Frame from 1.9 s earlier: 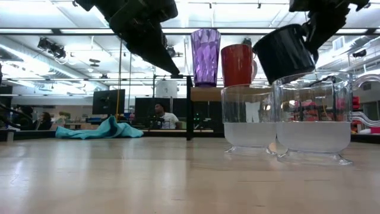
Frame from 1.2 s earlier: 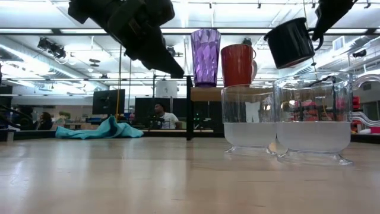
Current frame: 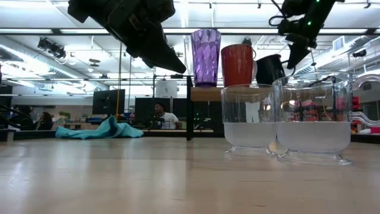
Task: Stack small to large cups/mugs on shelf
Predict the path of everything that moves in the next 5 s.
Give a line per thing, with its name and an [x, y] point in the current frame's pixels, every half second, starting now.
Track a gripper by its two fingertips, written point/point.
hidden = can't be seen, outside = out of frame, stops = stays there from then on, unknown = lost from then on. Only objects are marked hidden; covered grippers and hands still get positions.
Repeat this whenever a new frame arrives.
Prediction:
black enamel mug: [270, 70] [264, 75] [269, 75] [274, 76] stops
robot's right gripper: [289, 69]/[289, 68] [281, 75]/[282, 75] [283, 76]/[284, 76] [294, 77]/[295, 77] [295, 78]/[296, 78] [296, 68]/[298, 68] [277, 49]/[278, 52] [263, 59]/[262, 59] [259, 66]/[258, 66] [255, 65]/[254, 64] [253, 53]/[253, 53]

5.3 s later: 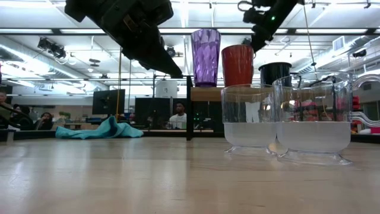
robot's right gripper: [246, 57]/[246, 57] [245, 50]/[245, 50] [275, 54]/[275, 54] [277, 57]/[278, 58] [269, 65]/[271, 66] [269, 69]/[270, 70] [272, 70]/[272, 70] [275, 69]/[274, 69] [273, 69]/[272, 69] [274, 67]/[272, 67] [283, 56]/[282, 56]

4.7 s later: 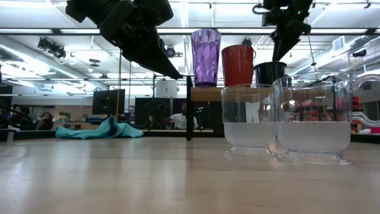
robot's right gripper: [277, 60]/[274, 61] [289, 61]/[290, 60] [295, 76]/[296, 76] [292, 76]/[293, 76] [291, 76]/[292, 76] [287, 79]/[287, 79] [284, 77]/[284, 77] [283, 66]/[284, 66] [261, 49]/[261, 49] [254, 62]/[254, 62] [253, 63]/[253, 63]

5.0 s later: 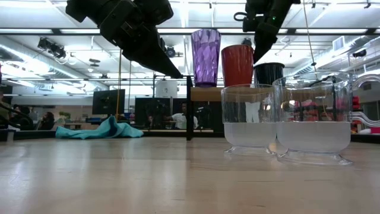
robot's right gripper: [253, 63]/[253, 63] [249, 65]/[249, 65] [254, 60]/[254, 60] [264, 67]/[264, 67] [260, 71]/[260, 71] [255, 69]/[255, 69] [258, 72]/[258, 72] [255, 74]/[255, 74] [253, 74]/[253, 74] [250, 73]/[251, 73] [255, 74]/[255, 74]

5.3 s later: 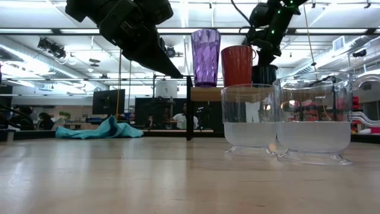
robot's right gripper: [258, 73]/[258, 73] [268, 65]/[268, 65] [272, 75]/[272, 75] [275, 83]/[275, 83] [272, 82]/[272, 82] [274, 81]/[274, 81] [276, 82]/[276, 82] [269, 80]/[269, 80] [271, 80]/[271, 80] [273, 81]/[273, 81] [269, 57]/[269, 57]

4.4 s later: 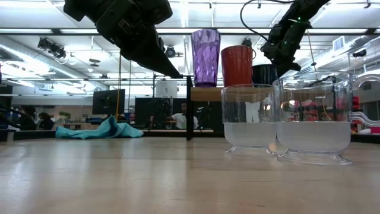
robot's left gripper: [180, 75]/[180, 75] [180, 75]/[180, 75] [167, 59]/[167, 58] [46, 40]/[42, 35] outside outside outside outside outside [106, 101]/[103, 101] [174, 105]/[174, 105]
robot's right gripper: [273, 81]/[273, 81] [269, 62]/[269, 62] [264, 24]/[264, 24] [258, 13]/[258, 13] [250, 6]/[250, 6] [247, 3]/[247, 3] [247, 3]/[247, 3] [247, 3]/[247, 3] [247, 3]/[247, 3] [248, 1]/[248, 1] outside

